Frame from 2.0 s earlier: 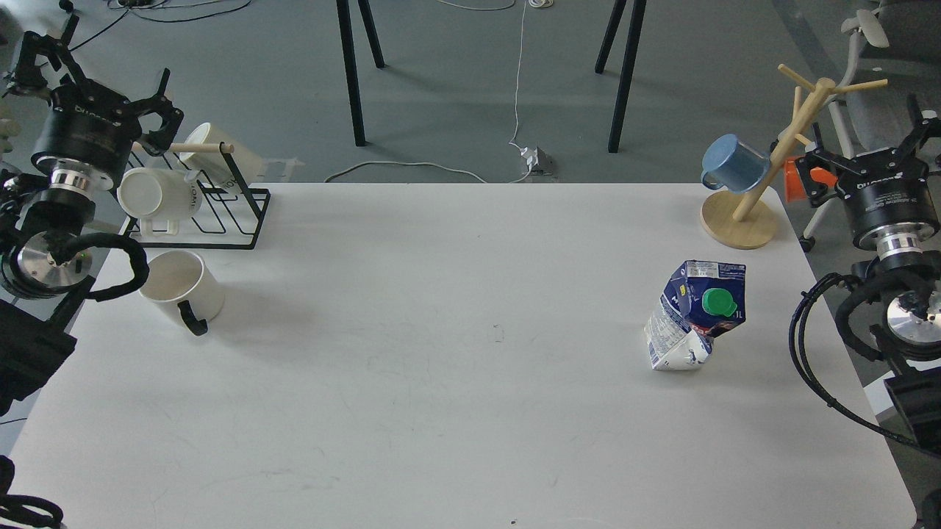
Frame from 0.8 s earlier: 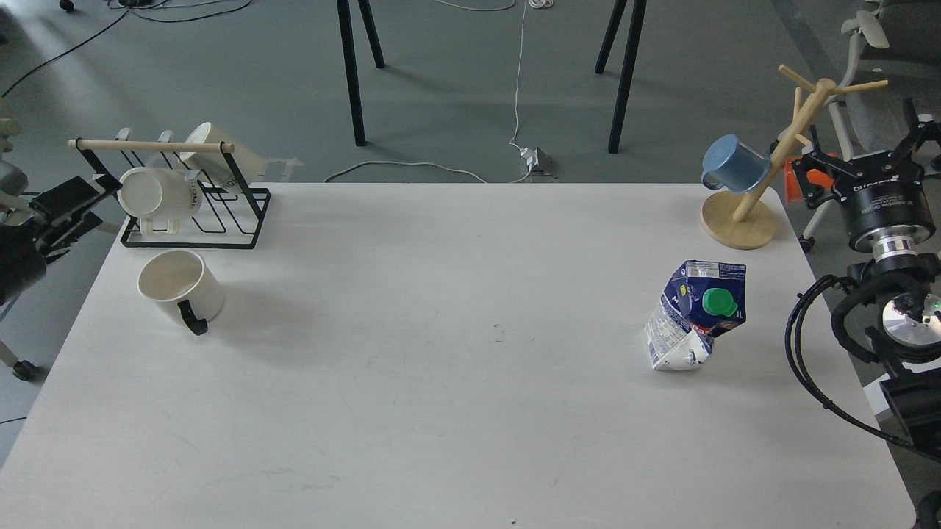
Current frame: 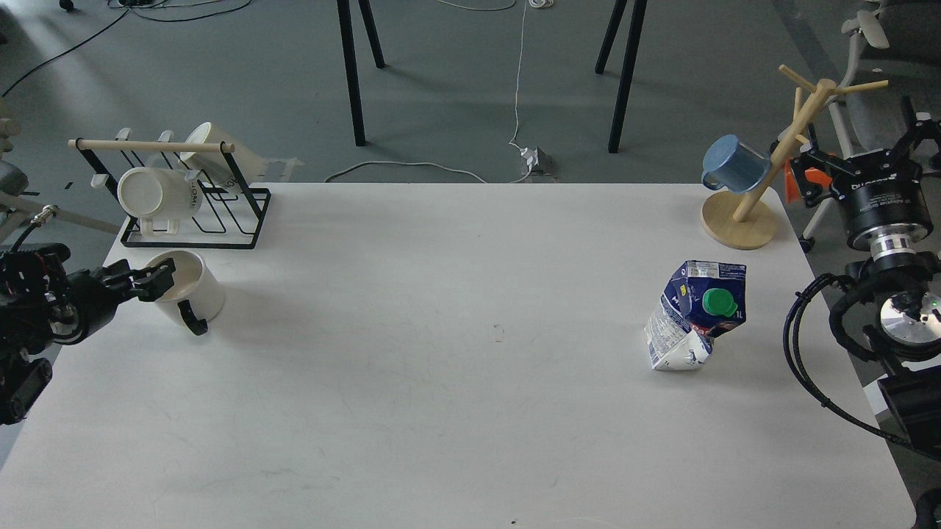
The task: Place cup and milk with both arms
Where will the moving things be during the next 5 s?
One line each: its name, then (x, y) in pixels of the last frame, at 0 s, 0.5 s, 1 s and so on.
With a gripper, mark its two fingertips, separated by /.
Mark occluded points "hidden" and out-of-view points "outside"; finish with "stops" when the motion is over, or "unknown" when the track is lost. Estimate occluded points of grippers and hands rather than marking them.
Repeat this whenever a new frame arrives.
white mug with black handle: (182, 289) (198, 295) (212, 259) (391, 266) (486, 336) (476, 339) stops
robot's left gripper: (162, 274)/(125, 277) (162, 288)/(157, 288) (177, 245)/(173, 245) (378, 248)/(375, 246) (476, 308)/(473, 304) (469, 323)/(454, 304) (475, 166)/(440, 171) (284, 39)/(330, 98) (150, 111)/(223, 141) (144, 132)/(216, 161) (128, 142)/(200, 172)
robot's right gripper: (891, 107)/(806, 130) (894, 106)/(809, 129) (895, 107)/(810, 129) (920, 106)/(832, 129) (921, 108)/(833, 131) (919, 111)/(831, 134) outside/(870, 175) outside/(856, 343) (837, 392)/(763, 404) (724, 371)/(658, 384) (711, 355)/(650, 365)

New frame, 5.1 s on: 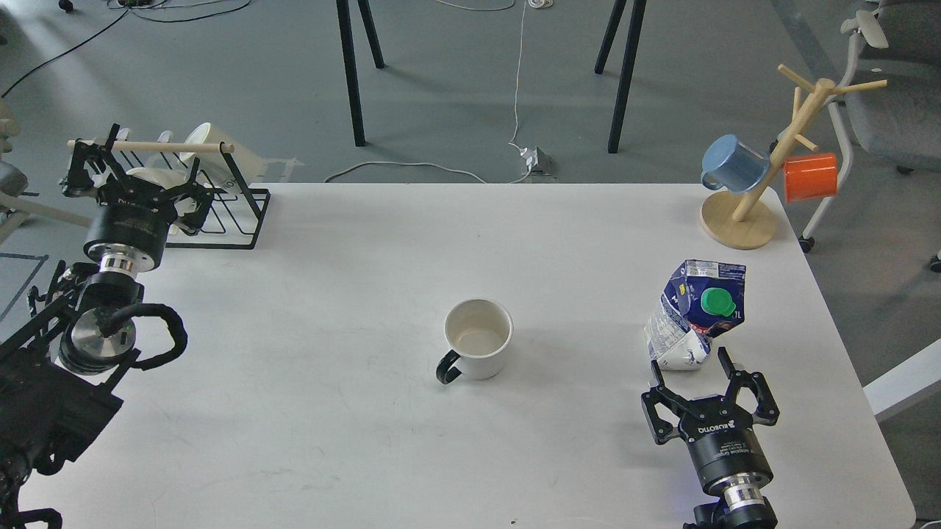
blue and white milk carton with green cap: (694, 314) (694, 314) (688, 312) (642, 309) (596, 311) (578, 318) (560, 325) stops
robot's right gripper: (713, 353)/(651, 364) (717, 328)/(666, 336) (685, 326)/(668, 329) (652, 314)/(643, 316) (584, 329)/(576, 332) (560, 337)/(552, 341) (572, 331)/(541, 347) (588, 330)/(531, 357) (586, 357)/(527, 384) (736, 332)/(667, 358) (895, 77)/(794, 108)

